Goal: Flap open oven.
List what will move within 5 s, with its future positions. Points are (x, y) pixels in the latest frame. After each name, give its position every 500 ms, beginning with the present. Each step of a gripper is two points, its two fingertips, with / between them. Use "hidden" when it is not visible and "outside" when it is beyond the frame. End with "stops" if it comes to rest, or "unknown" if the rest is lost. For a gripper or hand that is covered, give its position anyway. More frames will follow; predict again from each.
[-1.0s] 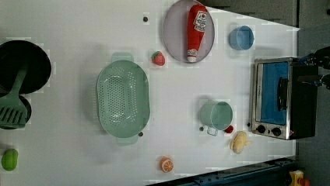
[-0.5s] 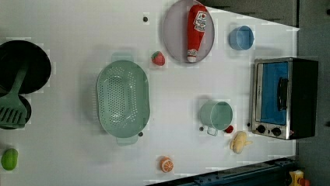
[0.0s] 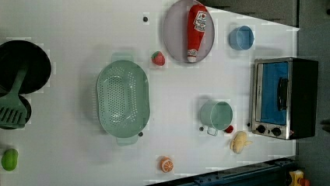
blue oven door with black handle: (274, 92) (274, 92) (274, 92) (274, 92) (274, 92) (273, 92) (273, 92) (266, 93) (252, 92) (246, 92) (246, 92)
robot gripper: outside (306, 114)/(307, 111) (305, 101)/(305, 99) (295, 98)/(295, 96) (287, 97)/(287, 94) (282, 97)/(282, 94) (278, 97)/(278, 94) (262, 97)/(262, 94) (239, 97)/(239, 95) (230, 98)/(230, 95) outside

